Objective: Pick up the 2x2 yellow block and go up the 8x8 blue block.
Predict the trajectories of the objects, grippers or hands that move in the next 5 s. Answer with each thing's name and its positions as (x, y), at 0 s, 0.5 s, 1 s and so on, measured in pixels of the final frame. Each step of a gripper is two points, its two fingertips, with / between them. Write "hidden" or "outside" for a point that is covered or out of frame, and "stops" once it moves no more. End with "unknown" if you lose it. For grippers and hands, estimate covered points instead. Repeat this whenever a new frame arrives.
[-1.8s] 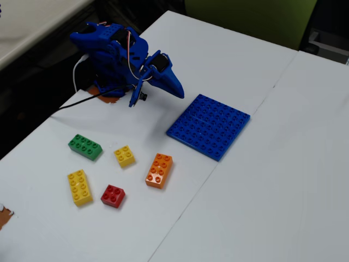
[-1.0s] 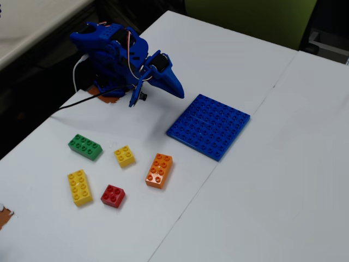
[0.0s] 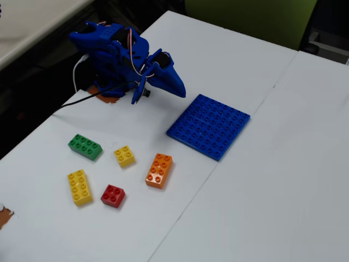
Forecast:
blue robot gripper: (184, 98)/(185, 96) (177, 86)/(179, 84) (161, 89)/(164, 87) (141, 108)/(146, 104) (125, 126)/(135, 121) (115, 141)/(129, 135) (112, 151)/(129, 144) (113, 159)/(130, 152) (115, 160)/(131, 153) (116, 160)/(131, 153) (116, 156)/(131, 148)

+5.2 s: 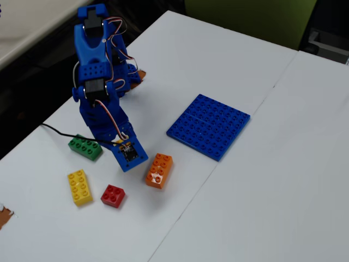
small yellow 2x2 block: (123, 147) (149, 119) (175, 91) (201, 63) (209, 81) (207, 91) (209, 97) (208, 96) stops
blue robot gripper: (116, 152)/(130, 145) (142, 126)/(156, 117) (168, 99)/(181, 89) (194, 73)/(206, 61) (202, 90)/(214, 78) (199, 100)/(211, 88) (201, 105)/(213, 93) (201, 104)/(213, 92) stops

